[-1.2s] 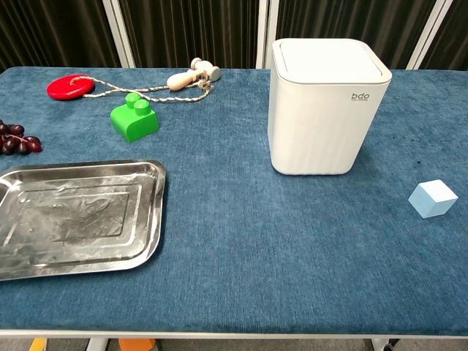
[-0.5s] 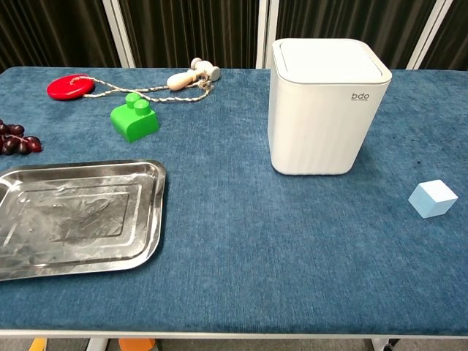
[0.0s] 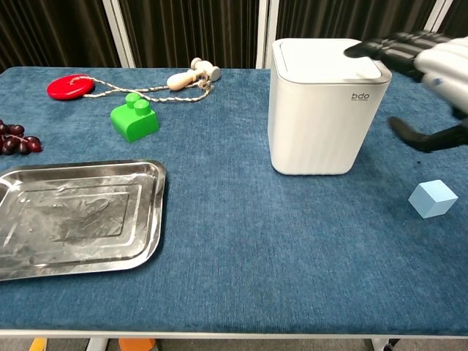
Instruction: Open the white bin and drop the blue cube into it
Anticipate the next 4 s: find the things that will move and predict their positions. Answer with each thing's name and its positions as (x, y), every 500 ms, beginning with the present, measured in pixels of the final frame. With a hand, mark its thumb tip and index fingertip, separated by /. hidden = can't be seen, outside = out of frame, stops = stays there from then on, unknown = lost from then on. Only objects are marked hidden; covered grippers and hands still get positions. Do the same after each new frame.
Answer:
white bin with hinged lid: (324, 104) (324, 104) (324, 103) (323, 87) stops
light blue cube: (433, 199) (433, 199) (433, 199) (433, 199) (433, 199) (435, 200) (436, 172) (405, 88) (359, 30)
black and white robot hand: (390, 120)/(346, 53) (368, 132)/(325, 67) (373, 128)/(333, 64) (438, 67)/(431, 0) (467, 212)/(442, 151) (453, 216)/(426, 174) (437, 191)/(410, 167) (401, 110)/(383, 79) (352, 53)/(343, 15)

